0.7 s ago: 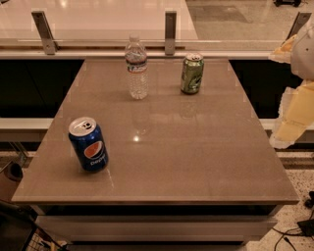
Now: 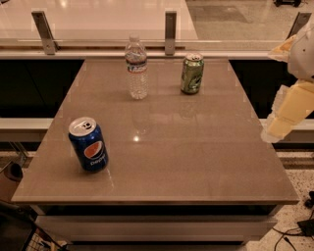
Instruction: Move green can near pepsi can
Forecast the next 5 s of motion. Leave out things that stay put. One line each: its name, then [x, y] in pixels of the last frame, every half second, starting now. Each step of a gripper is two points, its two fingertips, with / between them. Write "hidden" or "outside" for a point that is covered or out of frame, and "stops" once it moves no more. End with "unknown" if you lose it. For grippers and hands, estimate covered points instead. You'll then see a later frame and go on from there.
robot gripper: [266, 138]/[269, 55] [250, 122]/[267, 51] [235, 107]/[264, 47] [222, 93]/[255, 43] [210, 83]/[244, 42] [201, 78]/[235, 42] [199, 78]/[233, 43] [194, 77]/[227, 47] [187, 77]/[220, 50] [182, 75]/[212, 52] [183, 71]/[205, 55]

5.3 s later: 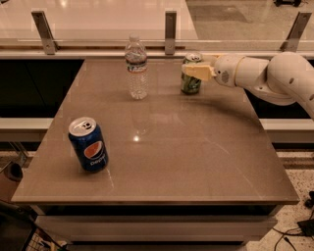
green soda can: [192, 74] [193, 73] [193, 72] [193, 73] [192, 76] [190, 80] [180, 88] [165, 108] [146, 130] [138, 136] [131, 142]
robot gripper: [184, 68]/[200, 57] [184, 67]/[201, 55] [185, 66]/[202, 54] [185, 67]/[202, 54] [182, 71]/[200, 56] [180, 76]/[198, 58] [168, 86]/[186, 65] [152, 107]/[172, 85] [130, 129]/[152, 105] [122, 136]/[145, 111] [114, 142]/[137, 117]

